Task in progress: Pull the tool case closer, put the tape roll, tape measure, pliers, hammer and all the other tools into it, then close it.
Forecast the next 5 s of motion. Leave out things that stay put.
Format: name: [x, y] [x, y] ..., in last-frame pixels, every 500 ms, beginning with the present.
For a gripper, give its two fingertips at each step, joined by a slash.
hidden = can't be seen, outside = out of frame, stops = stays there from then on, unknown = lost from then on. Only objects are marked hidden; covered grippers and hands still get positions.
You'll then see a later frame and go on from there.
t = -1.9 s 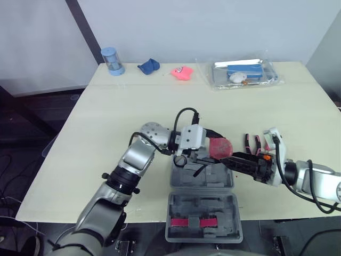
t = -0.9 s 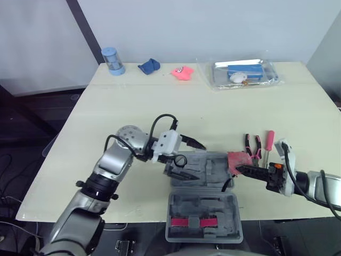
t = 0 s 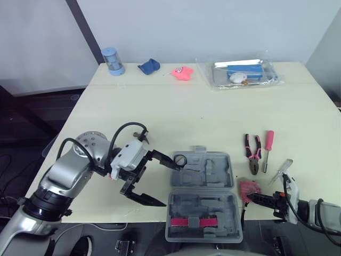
pink tape measure: [250, 191] [253, 194] [253, 194] [253, 194] [253, 194] [252, 195] [252, 195] [251, 176] [240, 165] [223, 162] [216, 160]
left gripper: [180, 170]/[167, 206] [175, 169]/[163, 205] [173, 167]/[161, 204] [173, 166]/[161, 203] [173, 166]/[161, 203] [173, 166]/[161, 202] [174, 165]/[162, 202] [169, 158]/[163, 192] [163, 152]/[160, 184] [156, 149]/[155, 179] [154, 147]/[153, 177]
right gripper: [249, 194]/[247, 197] [262, 205]/[259, 207] [258, 183]/[254, 209] [254, 181]/[250, 206] [253, 184]/[249, 208] [254, 186]/[249, 209] [254, 187]/[249, 206] [251, 166]/[250, 187] [240, 156]/[241, 175] [223, 155]/[224, 169] [215, 155]/[216, 167]

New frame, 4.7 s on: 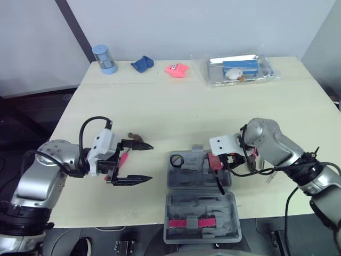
left gripper: [154, 148]/[152, 178] [155, 146]/[154, 176] [155, 146]/[154, 175] [155, 146]/[154, 176] [155, 146]/[154, 176] [154, 146]/[153, 176] [147, 148]/[149, 176] [127, 148]/[138, 169] [85, 164]/[105, 173] [68, 183]/[90, 186] [92, 173]/[109, 184]
right gripper: [216, 155]/[217, 167] [215, 154]/[216, 167] [214, 153]/[215, 165] [215, 151]/[214, 160] [214, 150]/[213, 157] [212, 152]/[212, 158] [215, 153]/[214, 160] [235, 150]/[231, 156] [293, 165]/[281, 169] [326, 179]/[305, 183] [299, 166]/[278, 173]

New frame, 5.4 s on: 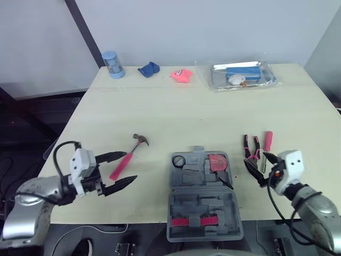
pink and black pliers: [252, 155] [251, 154] [249, 153] [248, 152] [245, 147] [218, 156] [198, 167] [193, 173] [189, 178] stops
left gripper: [127, 153]/[137, 175] [151, 149]/[153, 179] [158, 146]/[158, 178] [158, 142]/[159, 173] [153, 142]/[155, 172] [140, 144]/[140, 174] [135, 147]/[133, 178] [138, 151]/[134, 183] [141, 155]/[135, 187] [142, 155]/[137, 187] [142, 154]/[138, 185]
right gripper: [263, 153]/[244, 160] [257, 159]/[239, 160] [254, 161]/[237, 162] [252, 158]/[245, 159] [250, 153]/[243, 155] [228, 158]/[225, 164] [211, 167]/[209, 173] [205, 171]/[204, 177] [199, 173]/[198, 181] [195, 168]/[193, 179] [192, 166]/[193, 170]

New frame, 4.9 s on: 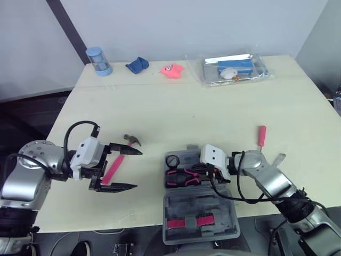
left gripper: [143, 154]/[137, 186] [141, 152]/[138, 183] [139, 151]/[140, 179] [120, 155]/[127, 176] [74, 167]/[94, 173] [61, 191]/[83, 193] [66, 188]/[87, 190] [98, 186]/[111, 194] [129, 183]/[134, 197] [145, 190]/[147, 194] [154, 193]/[155, 195]
right gripper: [192, 166]/[192, 171] [195, 163]/[195, 167] [198, 159]/[197, 163] [228, 160]/[227, 163] [301, 168]/[298, 170] [334, 187]/[310, 187] [335, 186]/[311, 186] [301, 181]/[285, 189] [266, 177]/[259, 192] [237, 183]/[236, 187] [229, 184]/[229, 187]

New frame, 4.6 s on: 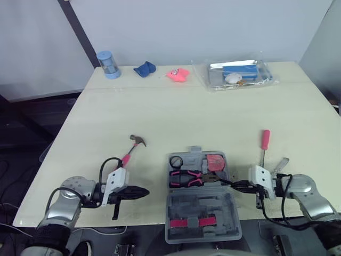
pink tape measure: [215, 162] [214, 162] [213, 161] [213, 160] [214, 159] [213, 159] [214, 155] [215, 149] [218, 145] stops
pink and black pliers: [193, 178] [192, 178] [191, 178] [190, 176] [191, 174] [191, 174] [192, 170] [193, 163] [196, 158] stops
grey tool case: [201, 196] [200, 196] [199, 196] [199, 195] [198, 193] [198, 193] [199, 187] [202, 179] [203, 173] stops
left gripper: [149, 191]/[149, 193] [156, 194]/[156, 195] [163, 196]/[163, 197] [167, 190]/[167, 192] [170, 185]/[170, 187] [170, 186]/[170, 188] [172, 181]/[172, 183] [174, 174]/[174, 176] [176, 167]/[176, 169] stops
right gripper: [231, 184]/[231, 186] [229, 185]/[228, 187] [226, 185]/[225, 187] [225, 184]/[225, 186] [225, 183]/[224, 186] [225, 183]/[224, 185] [224, 179]/[224, 181] [225, 170]/[225, 172] [226, 167]/[226, 169] [226, 166]/[226, 168] [226, 164]/[225, 165]

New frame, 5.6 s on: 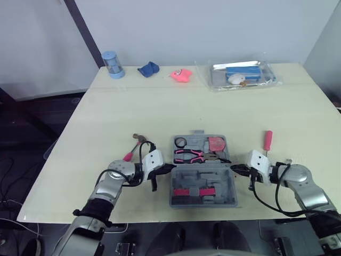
clear tester screwdriver: [280, 172] [278, 171] [277, 170] [278, 170] [279, 171] [280, 171] [280, 172] [280, 172] [280, 171] [281, 169] [273, 177]
left gripper: [176, 165]/[176, 167] [175, 166]/[175, 167] [164, 166]/[164, 167] [123, 171]/[129, 174] [67, 187]/[88, 193] [79, 175]/[99, 185] [94, 162]/[112, 177] [145, 141]/[152, 169] [163, 139]/[165, 172] [166, 139]/[167, 173] [162, 145]/[161, 181]
right gripper: [231, 166]/[230, 168] [233, 166]/[233, 168] [242, 163]/[241, 165] [276, 167]/[272, 170] [328, 181]/[307, 187] [321, 176]/[299, 183] [312, 170]/[290, 178] [299, 159]/[278, 163] [287, 168]/[273, 168] [283, 172]/[280, 173] [275, 180]/[272, 182]

